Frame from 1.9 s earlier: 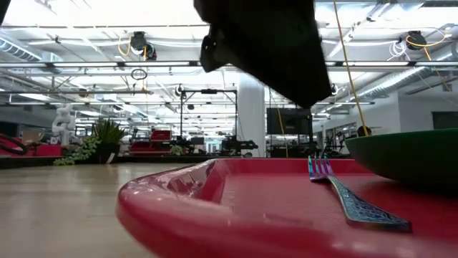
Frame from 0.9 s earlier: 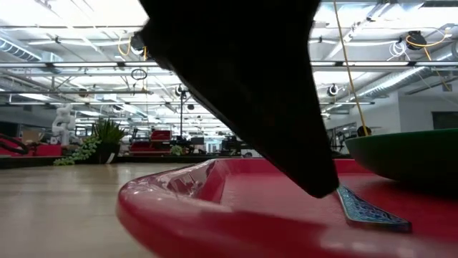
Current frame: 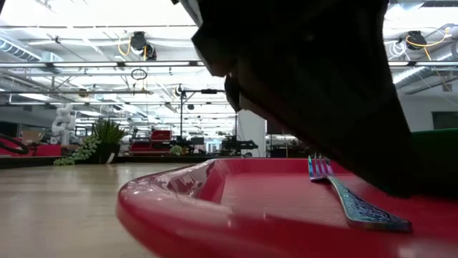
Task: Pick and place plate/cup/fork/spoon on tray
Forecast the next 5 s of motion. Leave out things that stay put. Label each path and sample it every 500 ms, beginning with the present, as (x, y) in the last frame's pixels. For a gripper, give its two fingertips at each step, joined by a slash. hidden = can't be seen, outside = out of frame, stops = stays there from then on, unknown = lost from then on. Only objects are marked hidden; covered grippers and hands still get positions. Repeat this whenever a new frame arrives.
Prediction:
iridescent fork with patterned handle: (348, 196) (346, 196) (346, 196) (346, 196) (346, 196) (351, 195) (357, 192) stops
robot's left gripper: (414, 192)/(414, 192) (408, 224)/(409, 225) (424, 166)/(426, 166) (373, 186)/(374, 186) (396, 220)/(397, 221) (428, 208)/(430, 209) (430, 24)/(432, 23) (303, 46)/(303, 46) (269, 82)/(276, 81) (202, 62)/(207, 64) (189, 87)/(195, 90)
robot's right gripper: outside outside outside outside outside outside outside outside outside (299, 61)/(302, 63) (288, 130)/(294, 130)

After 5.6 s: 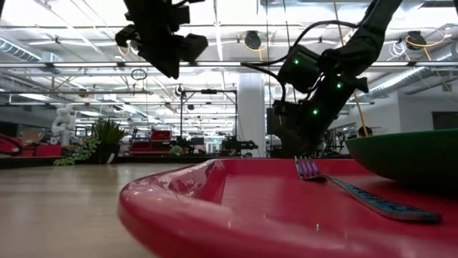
robot's left gripper: (172, 78)/(177, 80) (177, 73)/(182, 74) (187, 72)/(193, 73) (227, 68)/(233, 65) (250, 102)/(256, 100) (244, 146)/(260, 143) (248, 158)/(263, 156) (248, 166)/(258, 166) (256, 167)/(257, 167) (260, 141)/(261, 141) (256, 110)/(258, 109)
robot's right gripper: (285, 161)/(294, 160) (278, 159)/(284, 161) (258, 136)/(264, 142) (302, 80)/(305, 85) (323, 68)/(324, 73) (327, 72)/(327, 76) (327, 73)/(327, 76) (327, 72)/(326, 75) (327, 72)/(326, 75) (327, 71)/(326, 74) (323, 61)/(322, 64)

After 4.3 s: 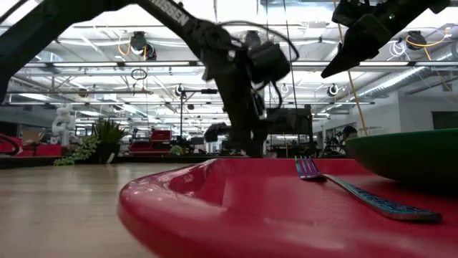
metal spoon: hidden (242, 113) (239, 87) (254, 127) (265, 159) (268, 180) (268, 184) stops
robot's left gripper: (260, 161)/(261, 161) (251, 121)/(253, 121) (255, 114)/(257, 113) (267, 152)/(271, 151) (268, 178)/(272, 176) (260, 173)/(276, 166) (247, 55)/(257, 50) (195, 58)/(200, 60) (198, 92)/(202, 92) (188, 97)/(190, 96) (163, 103)/(164, 102)
robot's right gripper: (327, 71)/(326, 75) (325, 66)/(325, 69) (316, 51)/(315, 53) (306, 28)/(306, 30) (305, 24)/(306, 27) (306, 30)/(307, 33) (308, 25)/(307, 31) (310, 40)/(308, 45) (312, 57)/(310, 61) (317, 71)/(317, 72) (331, 81)/(330, 81)

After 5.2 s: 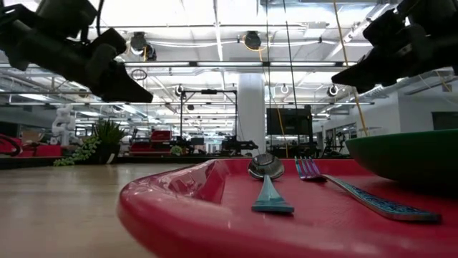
robot's left gripper: (154, 100)/(154, 99) (150, 91)/(151, 89) (152, 87)/(152, 85) (151, 87)/(152, 85) (153, 82)/(154, 79) (153, 82)/(153, 80) (140, 95)/(140, 94) (127, 86)/(127, 86) (113, 71)/(113, 70) (100, 49)/(99, 48) (104, 58)/(103, 57)
robot's right gripper: (335, 73)/(335, 73) (348, 63)/(348, 63) (361, 58)/(361, 58) (369, 46)/(369, 46) (369, 55)/(369, 55) (366, 59)/(366, 59) (366, 58)/(366, 58) stops

